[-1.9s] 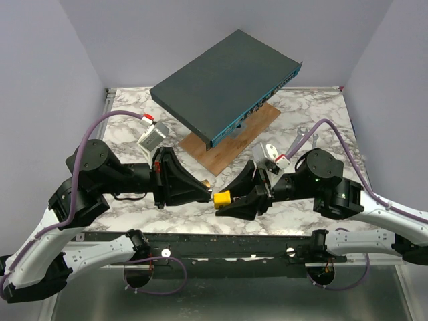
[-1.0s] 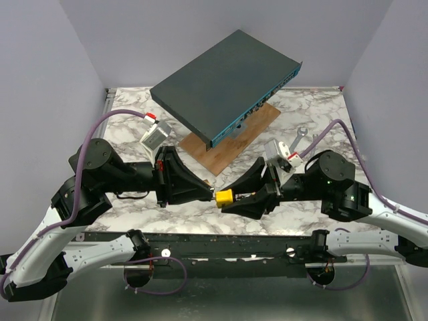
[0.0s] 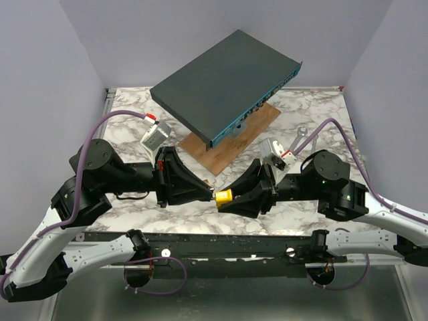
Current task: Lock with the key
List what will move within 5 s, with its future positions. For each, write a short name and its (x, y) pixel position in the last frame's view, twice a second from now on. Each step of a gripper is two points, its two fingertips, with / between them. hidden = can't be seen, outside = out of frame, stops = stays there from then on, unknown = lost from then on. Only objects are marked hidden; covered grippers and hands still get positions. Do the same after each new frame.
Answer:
yellow padlock: (218, 197) (223, 184) (227, 181) (230, 180) (227, 182) (227, 183) (229, 186) (229, 190) stops
robot's left gripper: (214, 190)/(214, 192) (163, 151)/(177, 180) (216, 167)/(229, 193) (206, 165)/(222, 182) (212, 171)/(223, 190) (218, 180)/(223, 190) (215, 185)/(218, 195) (216, 184)/(222, 200) (208, 180)/(213, 199) (215, 193)/(218, 206) (210, 192)/(211, 199)
robot's right gripper: (218, 206)/(217, 195) (226, 194)/(226, 185) (229, 190)/(232, 184) (231, 188)/(234, 182) (228, 192)/(229, 186) (228, 195)/(229, 187) (231, 194)/(232, 185) (232, 200)/(231, 191) stops

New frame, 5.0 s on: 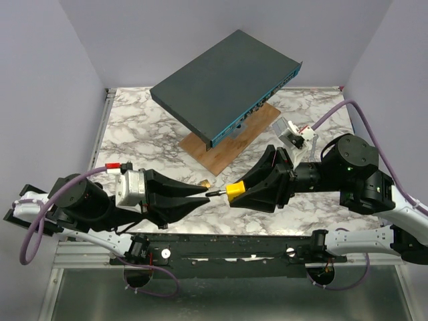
yellow padlock: (228, 192) (228, 191) (231, 192) (230, 190) (231, 189) (228, 182) (227, 179) (222, 175) (219, 176) stops
robot's left gripper: (210, 192)/(211, 199) (216, 190)/(219, 201) (218, 197)/(219, 198) (217, 193)/(217, 194) (219, 191)/(219, 192) (216, 179)/(216, 180) (215, 175)/(215, 176) (215, 174)/(216, 175) (213, 175)/(214, 176) (215, 185)/(215, 186) (213, 184)/(213, 185)
robot's right gripper: (231, 202)/(228, 191) (230, 201)/(228, 190) (232, 201)/(230, 190) (230, 199)/(228, 187) (230, 201)/(226, 189) (223, 193)/(220, 182) (222, 192)/(219, 182) (214, 185)/(214, 175) (211, 183)/(211, 174) (212, 189)/(212, 179) (209, 184)/(208, 175)

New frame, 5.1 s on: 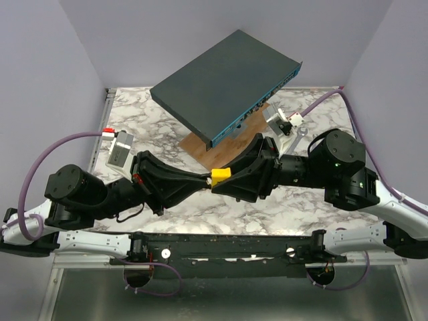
yellow padlock: (217, 178) (216, 174) (217, 171) (218, 168) (218, 163) (215, 166) (208, 200) (202, 211) stops
robot's left gripper: (212, 184)/(212, 185) (212, 182)/(212, 183) (215, 181)/(215, 182) (219, 178)/(219, 179) (224, 174)/(224, 175) (216, 175)/(216, 176) (209, 209)/(210, 210) (194, 213)/(194, 214) stops
robot's right gripper: (207, 184)/(207, 174) (204, 178)/(205, 169) (204, 175)/(205, 167) (206, 169)/(207, 161) (203, 164)/(205, 158) (203, 166)/(208, 158) (220, 196)/(225, 169) (218, 226)/(215, 198) (217, 226)/(214, 203) (215, 224)/(213, 207) (213, 217)/(213, 217)

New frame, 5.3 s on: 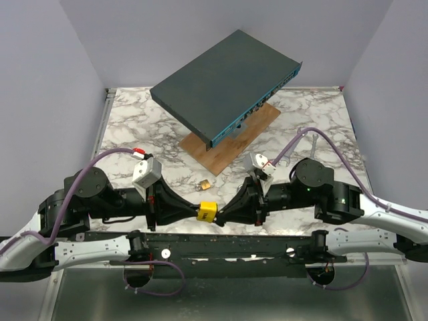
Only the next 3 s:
yellow padlock: (204, 211) (191, 193) (192, 193) (212, 203) (217, 206) stops
small key on ring: (219, 215) (233, 200) (221, 198) (227, 201) (229, 203) (230, 205) (230, 207)
robot's left gripper: (196, 210)/(196, 211) (184, 197)/(184, 198) (188, 193)/(189, 193) (208, 206)/(209, 206) (220, 204)/(221, 204) (211, 204)/(221, 203) (201, 197)/(218, 196)
robot's right gripper: (217, 215)/(217, 215) (235, 204)/(235, 203) (217, 199)/(217, 199) (229, 197)/(229, 197) (232, 199)/(232, 199) (232, 200)/(232, 200) (228, 201)/(231, 201)

